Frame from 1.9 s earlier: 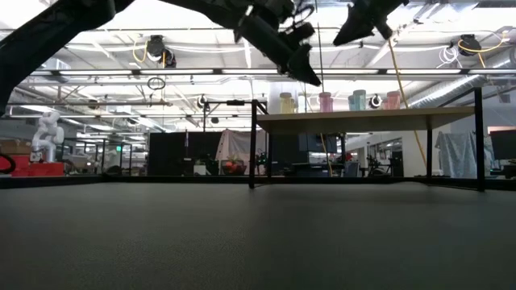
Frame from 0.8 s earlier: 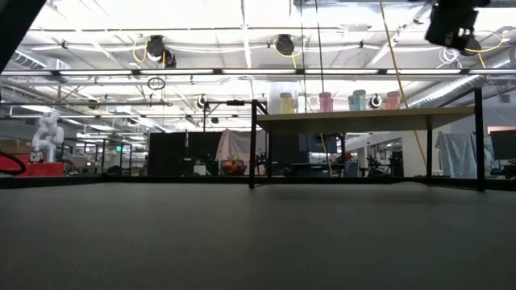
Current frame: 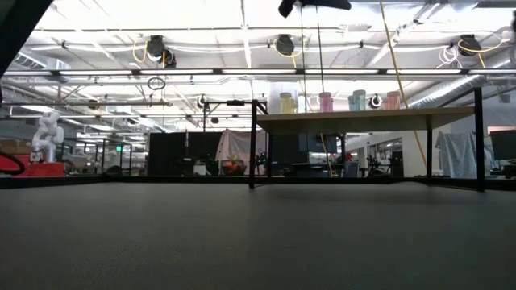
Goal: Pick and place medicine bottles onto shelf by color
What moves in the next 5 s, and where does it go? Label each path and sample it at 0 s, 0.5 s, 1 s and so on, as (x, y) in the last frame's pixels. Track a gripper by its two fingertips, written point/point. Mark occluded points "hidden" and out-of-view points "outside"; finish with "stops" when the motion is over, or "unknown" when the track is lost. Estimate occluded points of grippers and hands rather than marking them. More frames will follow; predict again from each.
robot's left gripper: (350, 4)/outside (339, 25)/(352, 11) (325, 38)/(336, 25) (301, 54)/(311, 44) (323, 39)/(336, 26) (324, 38)/(338, 24) (325, 37)/(339, 23) outside outside outside outside

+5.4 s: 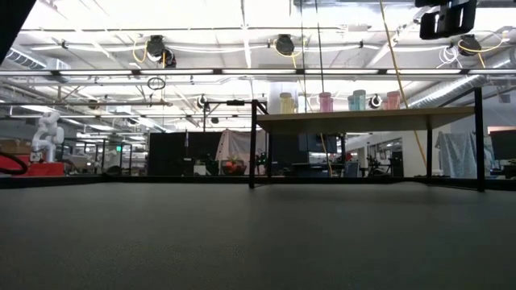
robot's left gripper: outside outside outside outside outside outside outside outside outside outside (315, 8)/outside
robot's right gripper: outside outside outside outside outside outside outside outside outside outside (384, 39)/(387, 43)

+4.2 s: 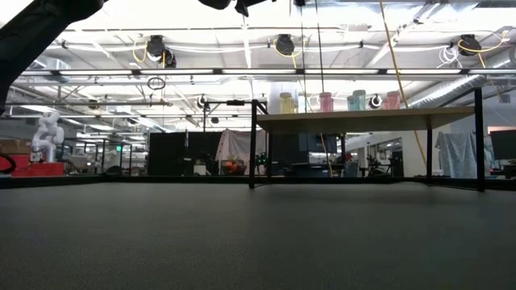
red translucent medicine bottle: hidden hidden (397, 87) (399, 100) stops
robot's left gripper: outside (334, 8)/outside (312, 18)/outside (310, 28)/(316, 6) (310, 28)/(316, 6) (310, 28)/(316, 6) (309, 29)/(316, 7) (307, 34)/(313, 13) (302, 27)/(310, 9) (276, 12)/outside outside
robot's right gripper: outside outside (390, 70)/(395, 74) (393, 89)/(398, 91) (391, 88)/(397, 90) (388, 91)/(394, 92) (389, 91)/(394, 93) (389, 88)/(396, 90) (391, 76)/(401, 81) (371, 4)/(373, 20) outside

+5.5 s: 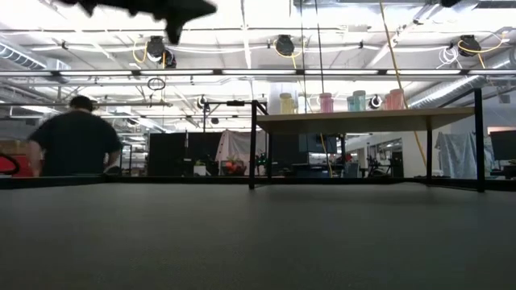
robot's left gripper: (225, 3)/(225, 2) (171, 51)/(171, 51) (154, 69)/(154, 69) (148, 82)/(148, 82) (139, 99)/(137, 98) (112, 72)/(112, 72) (121, 84)/(118, 82) stops
robot's right gripper: outside outside (426, 11)/(426, 11) (421, 34)/(421, 34) (421, 59)/(421, 59) (426, 54)/(426, 54) (420, 59)/(420, 59) stops

